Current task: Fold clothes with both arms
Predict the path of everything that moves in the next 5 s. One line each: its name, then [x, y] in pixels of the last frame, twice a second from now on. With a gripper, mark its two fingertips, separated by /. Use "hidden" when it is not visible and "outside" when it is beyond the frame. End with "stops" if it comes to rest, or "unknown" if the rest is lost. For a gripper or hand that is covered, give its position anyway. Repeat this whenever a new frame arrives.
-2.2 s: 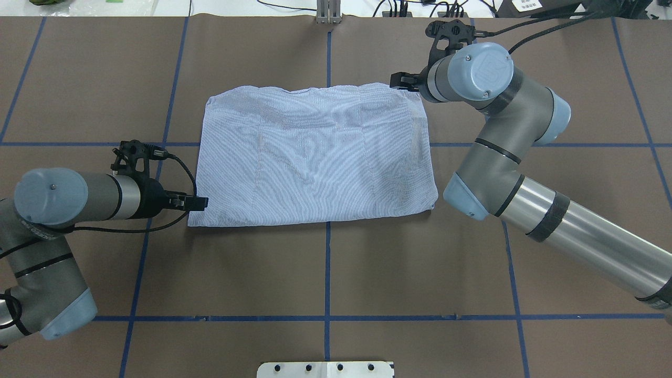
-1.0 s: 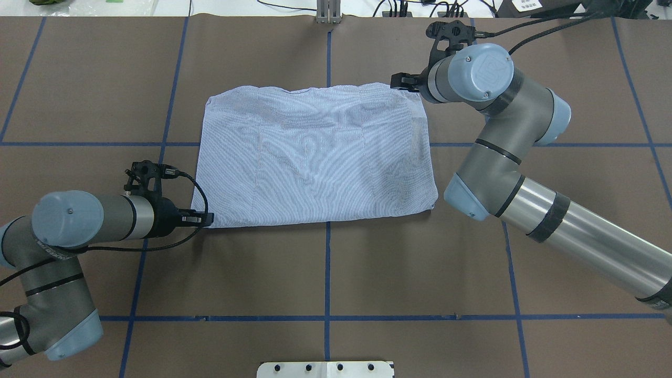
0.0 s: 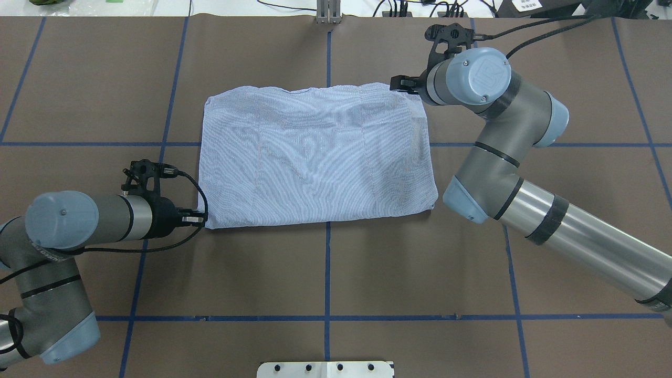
light blue striped shirt: [317, 155] [310, 154] [293, 145] [293, 126] stops
robot's left gripper: [207, 216]/[207, 216] [195, 195]/[196, 195] [167, 125]/[168, 125] [202, 52]/[202, 52] [191, 48]/[211, 53] [171, 60]/[205, 68] [168, 64]/[202, 72] [169, 65]/[203, 73] [170, 67]/[204, 74] stops
robot's right gripper: [399, 88]/[436, 93] [384, 97]/[422, 101] [377, 103]/[414, 108] [370, 108]/[407, 113] [365, 113]/[403, 120] [362, 140]/[398, 155] [348, 171]/[383, 187] [344, 175]/[377, 191] [349, 171]/[381, 187] [348, 168]/[377, 183] [352, 170]/[361, 175]

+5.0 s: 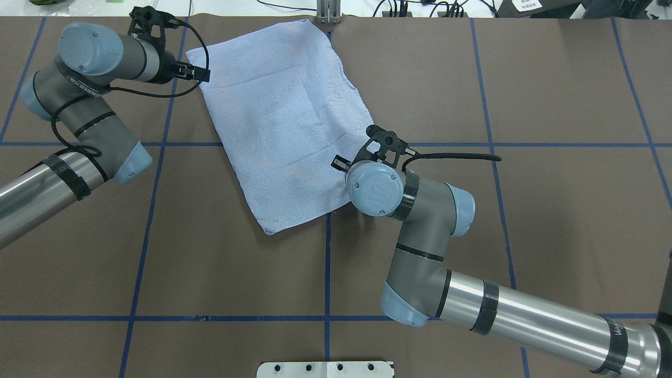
light blue striped shirt: [290, 123] [288, 123] [288, 123] [288, 123] [288, 123] [288, 123] [288, 123] [289, 124] [298, 132] [309, 150] [329, 208]
robot's left gripper: [173, 69]/[207, 77] [174, 70]/[208, 77] [176, 130]/[209, 130] [222, 200]/[252, 186] [248, 219]/[264, 206] [264, 235]/[280, 222] [265, 237]/[282, 224] [276, 234]/[292, 222] [283, 224]/[285, 223] [288, 222]/[289, 222] [291, 256]/[292, 255]
robot's right gripper: [351, 169]/[362, 175] [353, 168]/[354, 169] [355, 165]/[356, 166] [357, 165]/[358, 165] [357, 164]/[358, 164] [357, 164]/[358, 164] [357, 164]/[358, 164] [357, 164]/[358, 164] [359, 164]/[360, 164] [377, 197]/[379, 198] [391, 261]/[393, 262]

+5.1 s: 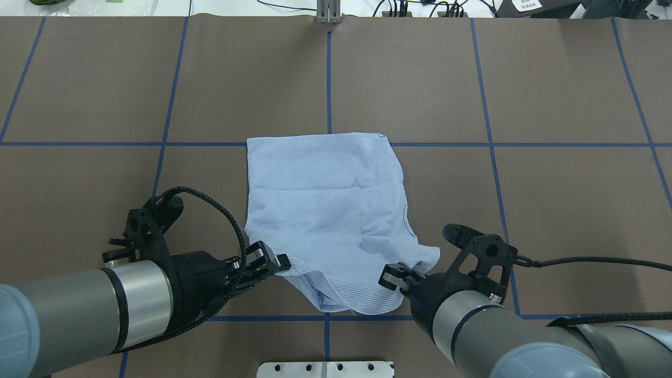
light blue striped shirt: [333, 218] [333, 223] [330, 216] [330, 209] [329, 204] [329, 199] [330, 195] stops
robot's left gripper: [287, 259]/[288, 259] [274, 260]/[275, 259] [274, 216]/[275, 215] [272, 173]/[272, 172] [272, 155]/[273, 155] [268, 151]/[269, 150] [240, 127]/[261, 125] [199, 119]/[236, 121] stops
robot's right gripper: [396, 268]/[398, 268] [384, 252]/[386, 253] [367, 205]/[368, 205] [358, 174]/[360, 174] [353, 158]/[354, 159] [349, 146]/[357, 149] [338, 130]/[374, 140] [312, 172]/[352, 178] [323, 172]/[360, 171] [347, 119]/[383, 118] [355, 96]/[393, 97]

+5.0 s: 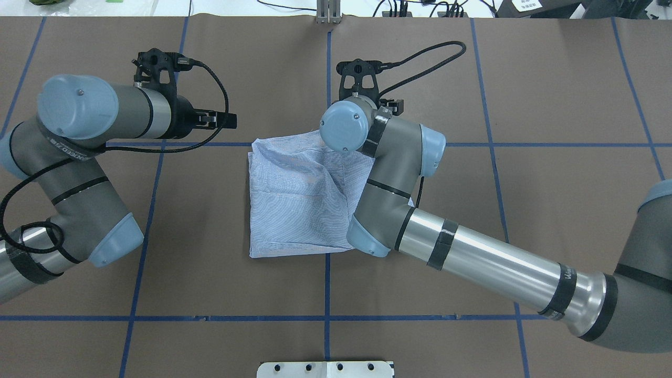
robot's left gripper: [196, 120]/[234, 123] [133, 135]/[174, 143] outside/[41, 113] outside outside outside outside outside stops
robot's right gripper: [354, 97]/[392, 97] [423, 96]/[466, 91] [593, 113]/[639, 94] outside outside outside outside stops

